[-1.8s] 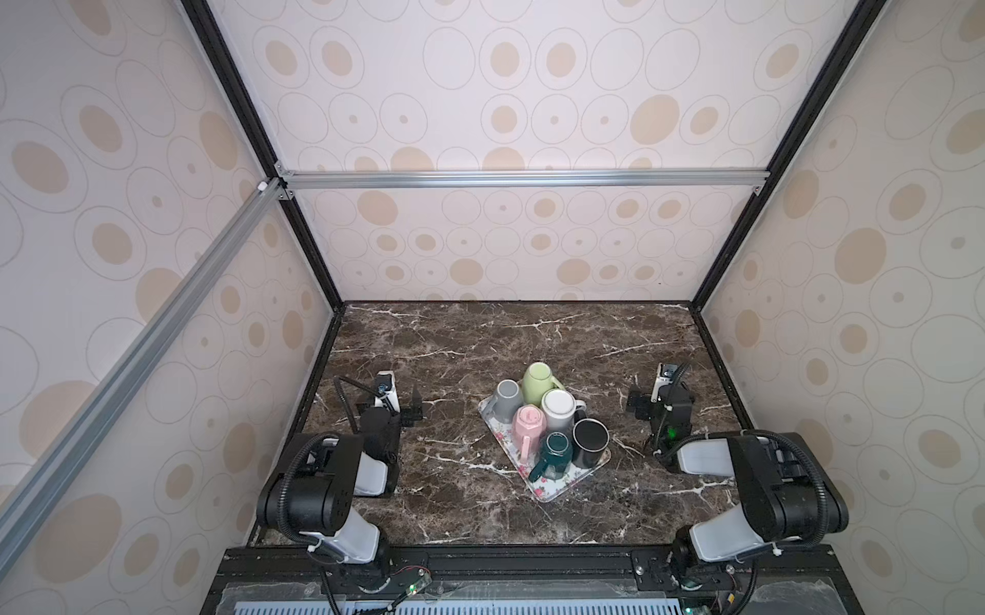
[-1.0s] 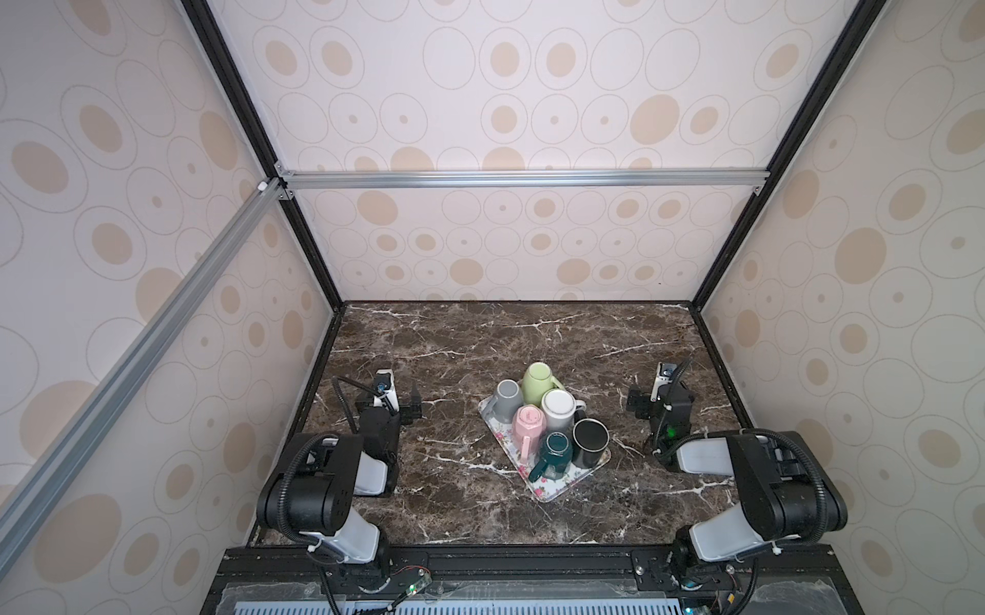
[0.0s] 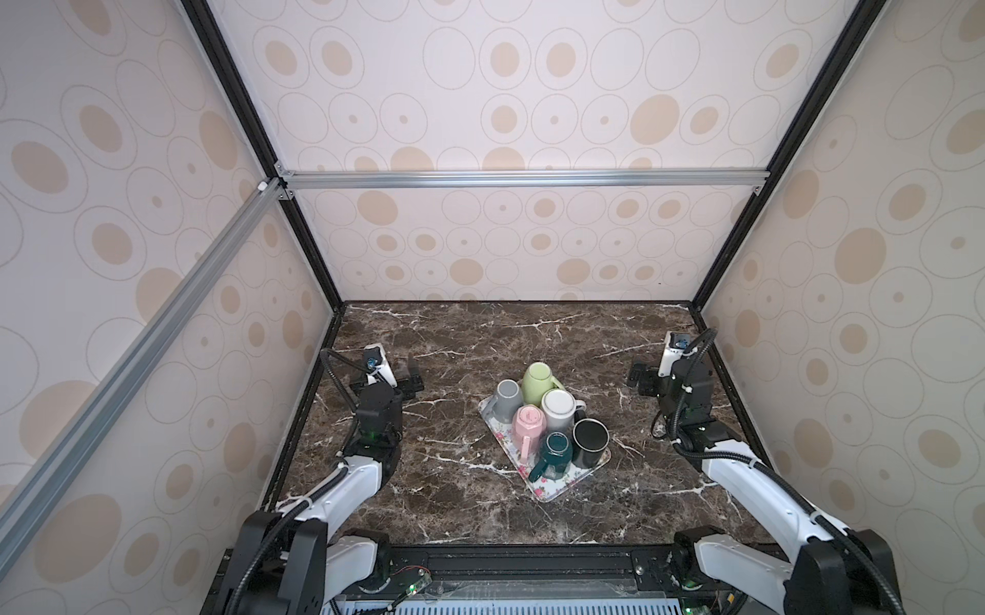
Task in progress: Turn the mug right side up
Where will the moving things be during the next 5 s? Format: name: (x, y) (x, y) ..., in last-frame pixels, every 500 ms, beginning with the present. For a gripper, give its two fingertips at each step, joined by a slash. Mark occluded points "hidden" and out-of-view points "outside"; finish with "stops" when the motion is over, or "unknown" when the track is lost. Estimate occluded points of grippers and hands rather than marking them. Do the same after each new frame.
robot's left gripper: (369, 364)/(411, 356) (452, 383)/(492, 391) (507, 424)/(543, 446) (524, 446)/(551, 465) (532, 452)/(551, 467) (535, 460)/(548, 470) (537, 462)/(547, 470) (539, 463)/(546, 469) (540, 465)/(545, 469) (540, 464)/(546, 468) (540, 457)/(546, 461)
robot's right gripper: (634, 357)/(677, 361) (631, 396)/(672, 401) (614, 417)/(648, 422) (615, 424)/(647, 429) (616, 427)/(648, 433) (617, 429)/(649, 436) (619, 431)/(651, 439) (620, 435)/(653, 443) stops

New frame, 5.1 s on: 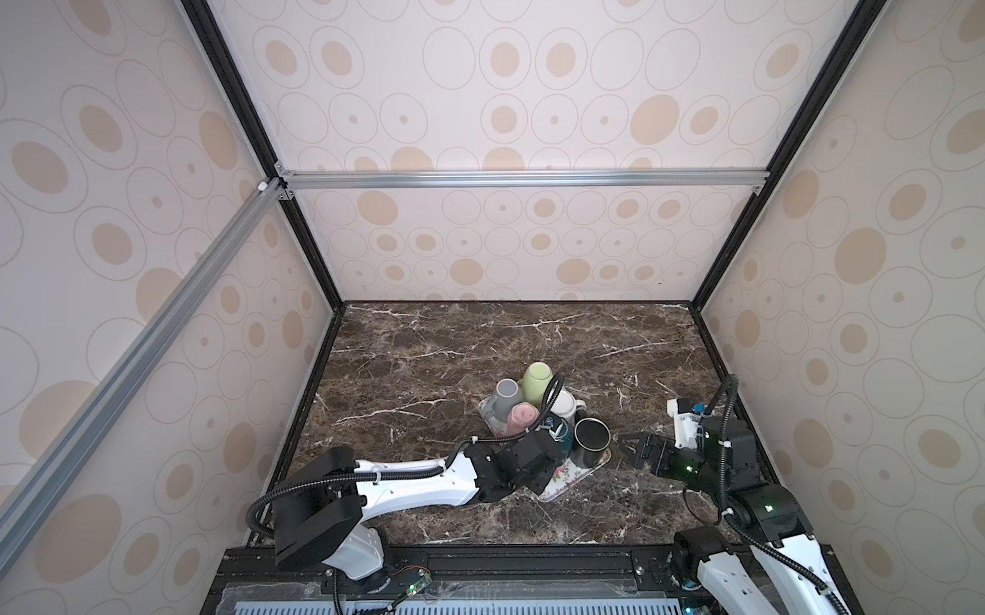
dark teal mug: (557, 438) (559, 418) (566, 407) (580, 387) (595, 371) (605, 360) (616, 352) (617, 354) (618, 355) stops
robot's left gripper: (540, 454)/(546, 459) (546, 435)/(552, 440) (551, 422)/(557, 427) (562, 396)/(569, 400) (579, 385)/(586, 388) (587, 373)/(594, 377) (599, 367)/(605, 371) (601, 369)/(606, 373) (604, 374)/(608, 377) (609, 376)/(613, 378) (614, 377)/(617, 380)
robot's right gripper: (620, 438)/(651, 447) (618, 434)/(648, 443) (614, 430)/(642, 440) (611, 419)/(637, 431) (604, 410)/(625, 424) (605, 400)/(618, 409) (607, 386)/(614, 391) stops

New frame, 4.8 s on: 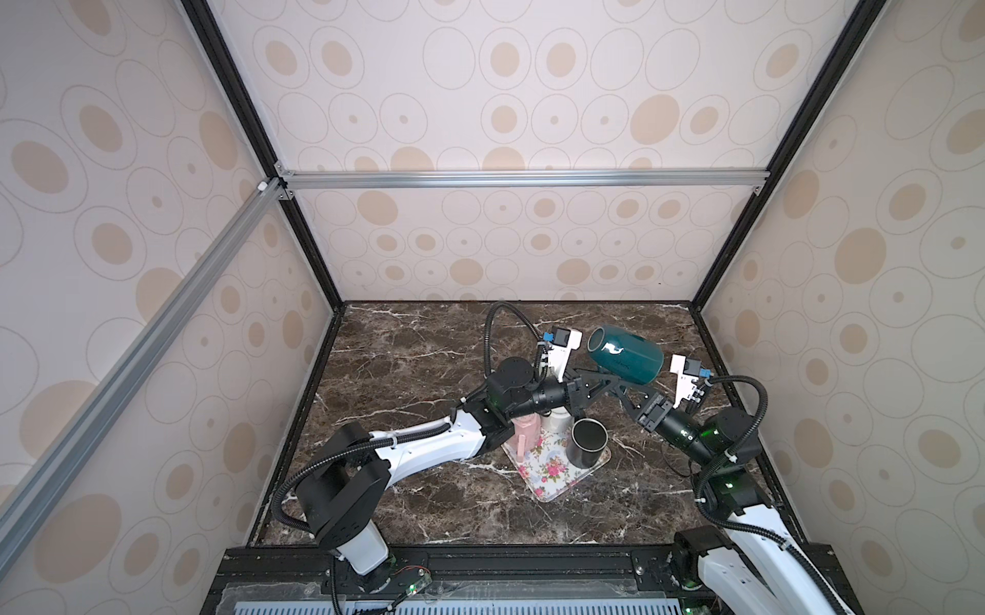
dark teal mug: (625, 357) (626, 359) (625, 361) (623, 365) (620, 369) (618, 377) (622, 384) (633, 380) (643, 375) (649, 371) (651, 369)
robot's left gripper: (613, 377)/(617, 379) (613, 378)/(617, 381) (613, 380)/(616, 382) (610, 380)/(615, 383) (590, 375)/(616, 388) (584, 375)/(610, 387) (571, 372)/(598, 384) (549, 362)/(582, 376) (530, 359)/(566, 374) (525, 357)/(562, 371) (516, 359)/(554, 373)
robot's right gripper: (613, 381)/(615, 382) (612, 384)/(614, 384) (614, 386)/(616, 386) (614, 388)/(616, 388) (617, 393)/(618, 394) (616, 402)/(619, 404) (618, 403)/(622, 406) (629, 396)/(635, 398) (635, 391)/(642, 394) (640, 383)/(654, 389) (631, 379)/(661, 391)

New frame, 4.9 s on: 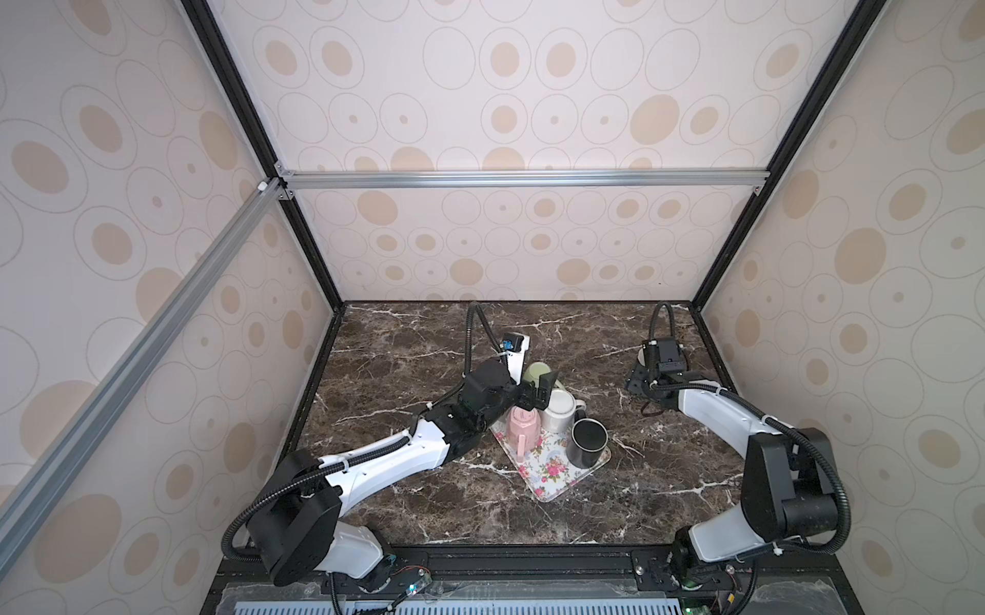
robot's left gripper: (516, 359)/(555, 372) (516, 364)/(554, 377) (508, 399)/(543, 414) (499, 409)/(533, 422) (477, 407)/(514, 415) (452, 402)/(490, 405) (453, 404)/(492, 408) stops
robot's right gripper: (632, 379)/(660, 391) (633, 379)/(665, 391) (617, 402)/(645, 413) (598, 427)/(628, 433) (541, 442)/(563, 438) (520, 443)/(537, 441) (519, 442)/(533, 441) (531, 442)/(542, 441) stops

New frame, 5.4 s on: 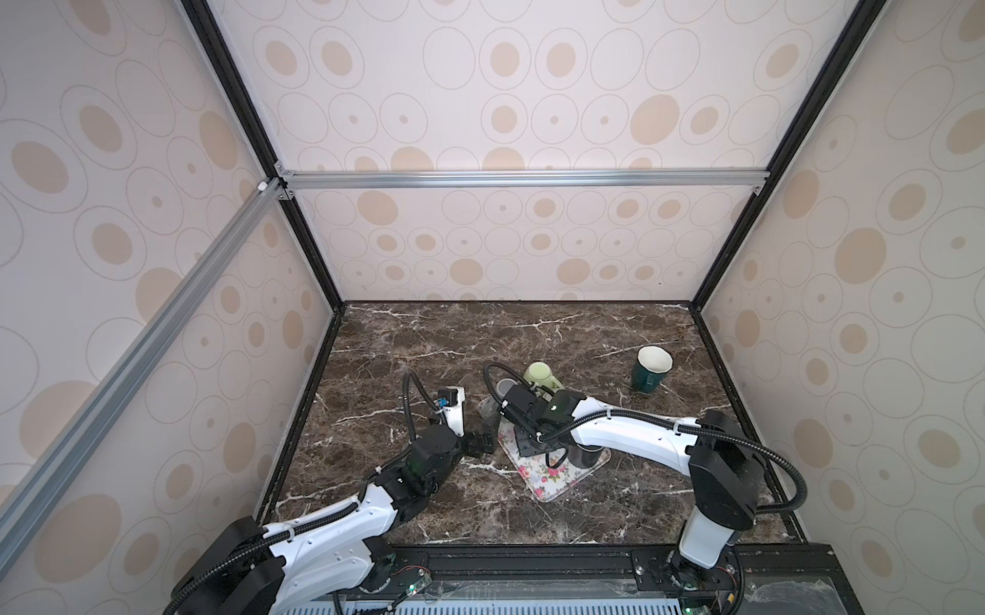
pink mug: hidden hidden hidden hidden (525, 429) (526, 429) (534, 421) (547, 413) (564, 408) (572, 402) (574, 395)
robot's left gripper: (461, 409)/(498, 414) (462, 410)/(499, 416) (464, 411)/(500, 417) (464, 412)/(500, 417) (466, 413)/(502, 419) (466, 413)/(502, 419) (462, 413)/(499, 418) (459, 413)/(497, 417) (479, 406)/(515, 412) (500, 398)/(533, 408) (520, 391)/(548, 405)
robot's right gripper: (531, 442)/(539, 441) (531, 442)/(538, 440) (529, 443)/(538, 441) (531, 443)/(537, 442) (534, 447)/(540, 446) (534, 448)/(540, 447) (538, 443)/(545, 442) (556, 433)/(563, 433) (571, 431)/(577, 431) (581, 420)/(587, 421) (575, 414)/(580, 415)

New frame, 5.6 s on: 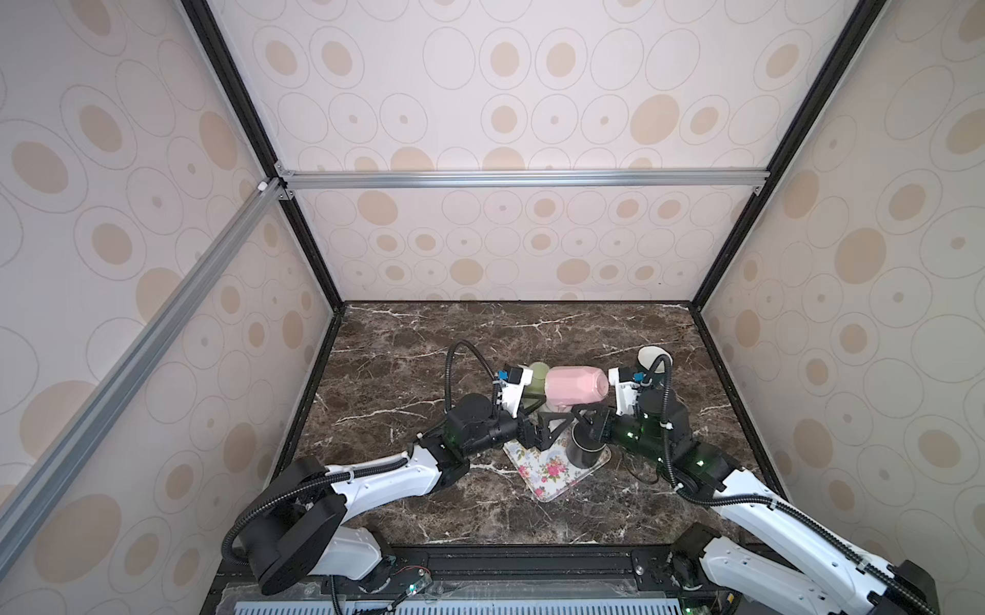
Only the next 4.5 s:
robot's left gripper: (547, 400)/(573, 418) (557, 400)/(580, 418) (564, 404)/(582, 419) (567, 403)/(578, 413) (564, 401)/(574, 409) (562, 396)/(570, 402) (558, 396)/(564, 400) stops

